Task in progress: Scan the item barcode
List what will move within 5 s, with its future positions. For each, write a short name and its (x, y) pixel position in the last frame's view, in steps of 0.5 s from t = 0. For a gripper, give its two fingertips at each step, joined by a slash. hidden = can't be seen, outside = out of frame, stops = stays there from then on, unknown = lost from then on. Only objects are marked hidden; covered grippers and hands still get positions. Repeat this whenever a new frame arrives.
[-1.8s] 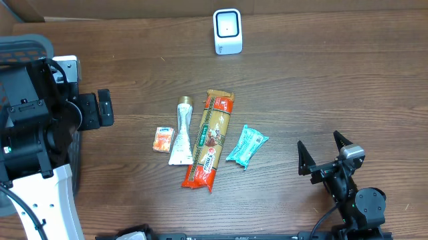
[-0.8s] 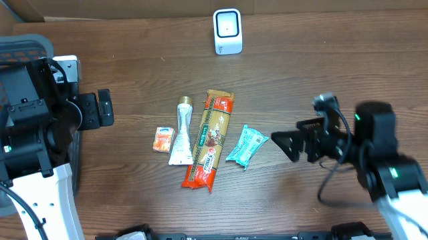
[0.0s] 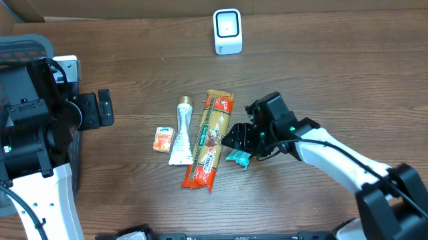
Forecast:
teal snack packet: (247, 147) (255, 156) (281, 144) (286, 141) (287, 137) (288, 137) (288, 137) (285, 132) (280, 127) (278, 122) (283, 122)
right gripper: (223, 141)/(245, 145) (235, 153)/(258, 160) (263, 129)/(287, 134) (264, 138)/(294, 142) (268, 146)/(298, 151) (281, 127)/(306, 134) (291, 131)/(306, 134) (290, 130)/(301, 133) (287, 128)/(295, 131) (285, 127)/(292, 130) (292, 128)/(297, 131)

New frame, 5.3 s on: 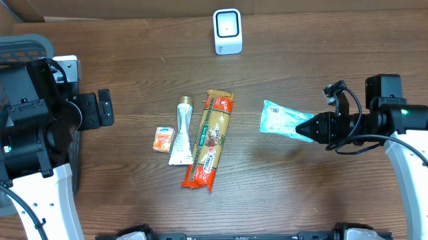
teal snack packet: (286, 121) (296, 104) (282, 100) hidden hidden (240, 17) hidden hidden (301, 67) (326, 85) (335, 110)
right gripper: (296, 129)/(300, 131) (305, 113)/(309, 116) (292, 107)/(297, 109) (263, 58)/(268, 59) (234, 8)/(239, 9) (237, 14)/(241, 16) (237, 13)/(242, 14) (251, 23)/(256, 25) (310, 74)/(314, 76) (331, 94)/(336, 97) (335, 117)/(343, 125)

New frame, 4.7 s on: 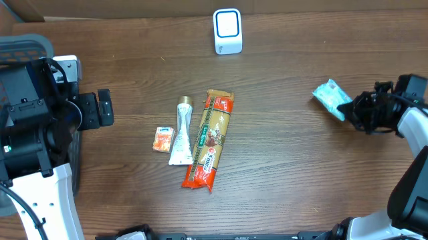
teal snack packet: (334, 99) (336, 117) stops
orange spaghetti pack: (210, 140) (210, 140) (210, 140) (210, 140) (210, 140) (212, 141) (225, 142) (262, 137) (260, 135) (237, 136) (239, 136)
right gripper: (337, 107)/(342, 112) (334, 124)/(343, 134) (326, 95)/(343, 109) (252, 112)/(269, 118) (215, 126)/(231, 130) (214, 133)/(226, 137) (227, 134)/(235, 136) (258, 130)/(267, 130) (251, 130)/(264, 130) (223, 133)/(242, 132) (212, 129)/(239, 129)

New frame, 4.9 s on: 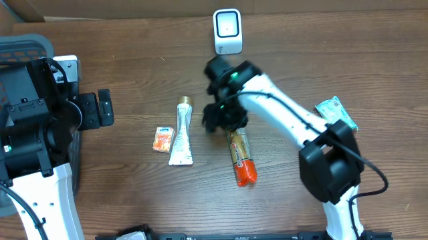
orange spaghetti pack: (237, 136) (246, 136) (248, 136) (248, 135) (251, 134) (229, 135) (238, 133) (245, 133) (246, 133) (246, 127) (245, 120)
right gripper: (209, 129)/(236, 129) (227, 129)/(252, 127) (220, 141)/(241, 136) (225, 146)/(248, 138) (231, 146)/(250, 138) (225, 133)/(234, 133) (239, 130)/(246, 132) (254, 126)/(266, 131) (242, 135)/(257, 137) (239, 135)/(252, 135) (239, 130)/(250, 131)

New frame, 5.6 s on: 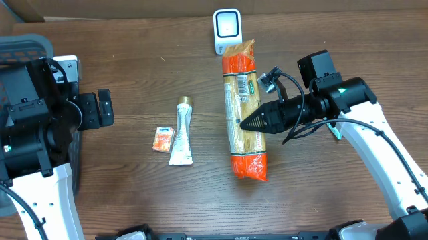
orange spaghetti pack: (244, 111) (243, 112) (254, 93) (257, 43) (247, 30) (243, 25) (244, 24) (246, 22) (248, 28) (283, 46) (310, 91)
right gripper: (240, 125)/(247, 127) (239, 126)/(247, 127) (249, 108)/(255, 110) (251, 32)/(257, 35) (244, 23)/(248, 28) (241, 22)/(245, 27) (242, 21)/(246, 25) (243, 20)/(247, 24) (244, 24)/(248, 29) (279, 48)/(287, 51) (305, 98)/(315, 100)

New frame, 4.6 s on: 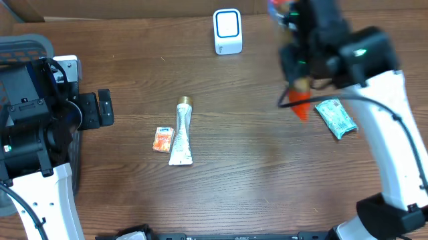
orange spaghetti pack: (292, 50) (314, 101) (319, 111) (311, 112) (310, 112) (310, 112) (310, 112) (310, 112) (310, 112) (313, 113) (316, 113)
right gripper: (288, 53)/(297, 56) (310, 109)/(320, 111) (313, 119)/(323, 122) (309, 117)/(324, 121) (309, 110)/(327, 115) (286, 96)/(302, 101) (301, 111)/(318, 119) (322, 111)/(338, 119) (300, 102)/(316, 107) (319, 114)/(333, 122) (325, 119)/(340, 127)

